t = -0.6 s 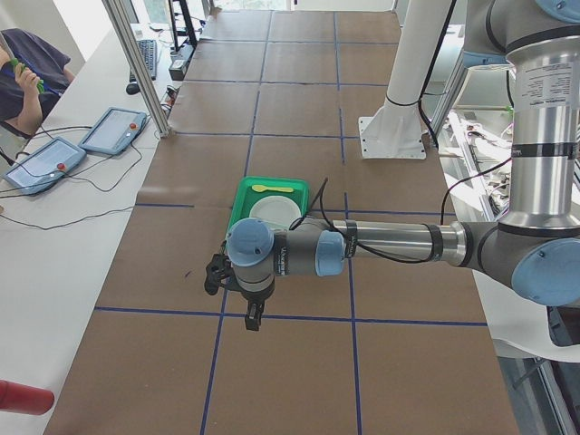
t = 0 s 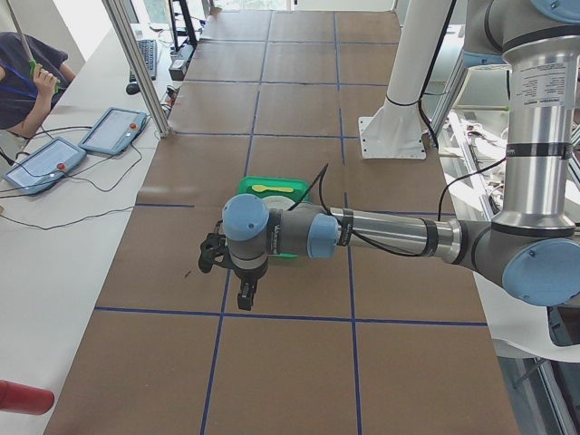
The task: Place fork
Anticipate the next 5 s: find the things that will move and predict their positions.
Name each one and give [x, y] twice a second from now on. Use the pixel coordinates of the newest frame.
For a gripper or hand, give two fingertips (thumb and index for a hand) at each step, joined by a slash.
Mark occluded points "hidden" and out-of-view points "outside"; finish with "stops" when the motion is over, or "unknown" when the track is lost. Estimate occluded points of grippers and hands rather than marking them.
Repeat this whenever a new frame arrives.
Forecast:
human hand: [37, 66]/[46, 71] [39, 71]/[48, 75] [41, 76]/[49, 79] [42, 79]/[50, 82] [42, 80]/[51, 82] [41, 80]/[50, 82] [40, 79]/[49, 82] [38, 79]/[48, 80] [36, 78]/[46, 77] [41, 77]/[52, 77] [42, 77]/[53, 77]
robot's left gripper: [249, 303]/[257, 271] [249, 234]/[255, 209] [248, 218]/[255, 196] [259, 224]/[265, 204] [266, 230]/[271, 210] [267, 232]/[272, 212] [269, 232]/[274, 213] [270, 228]/[273, 218] [271, 220]/[272, 217] [269, 219]/[270, 216] [262, 237]/[263, 233]

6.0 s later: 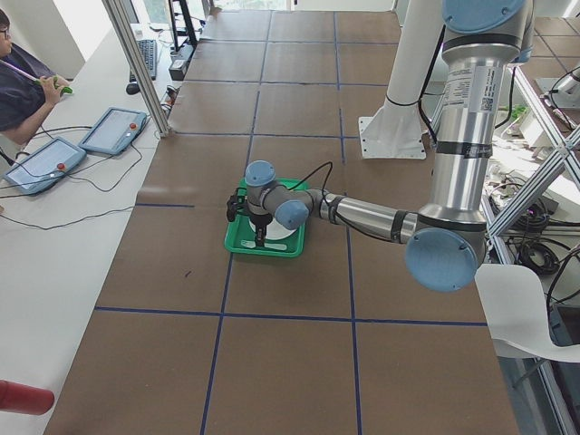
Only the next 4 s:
robot's left gripper: [261, 244]/[263, 233] [253, 232]/[257, 210] [226, 235]/[238, 212] [237, 295]/[248, 265] [254, 321]/[261, 287] [256, 329]/[262, 295] stops

